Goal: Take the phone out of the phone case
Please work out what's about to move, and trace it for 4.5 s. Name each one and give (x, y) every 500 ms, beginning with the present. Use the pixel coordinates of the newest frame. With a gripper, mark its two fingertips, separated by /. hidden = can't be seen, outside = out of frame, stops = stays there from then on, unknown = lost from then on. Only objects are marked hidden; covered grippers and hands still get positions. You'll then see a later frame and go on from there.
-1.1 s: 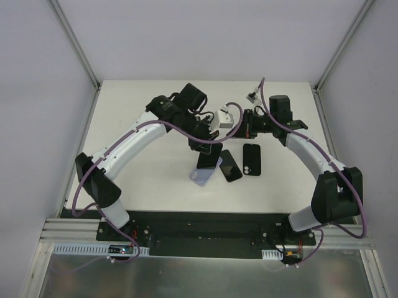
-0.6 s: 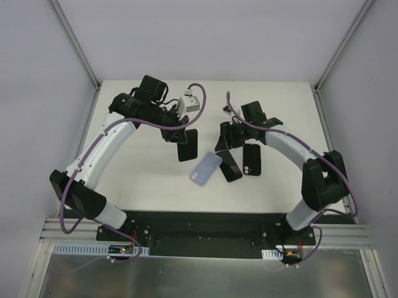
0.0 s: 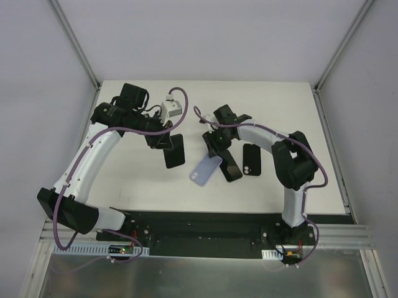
black phone: (174, 151) (171, 151) (168, 153) (165, 156) (174, 159) stops
lavender phone case: (206, 169) (204, 170) (200, 170) stops
left gripper: (172, 149)/(173, 145) (169, 150)/(171, 145) (166, 150)/(167, 146) (164, 152)/(165, 148) (172, 153)/(174, 150) (173, 155)/(175, 151) (172, 152)/(175, 150) (157, 147)/(167, 150) (141, 139)/(154, 144) (136, 141)/(148, 143)
right gripper: (211, 157)/(216, 154) (210, 156)/(213, 154) (208, 152)/(214, 149) (209, 146)/(218, 142) (224, 148)/(235, 146) (224, 150)/(234, 148) (223, 150)/(234, 149) (229, 148)/(239, 148) (247, 144)/(256, 147) (264, 147)/(271, 154)

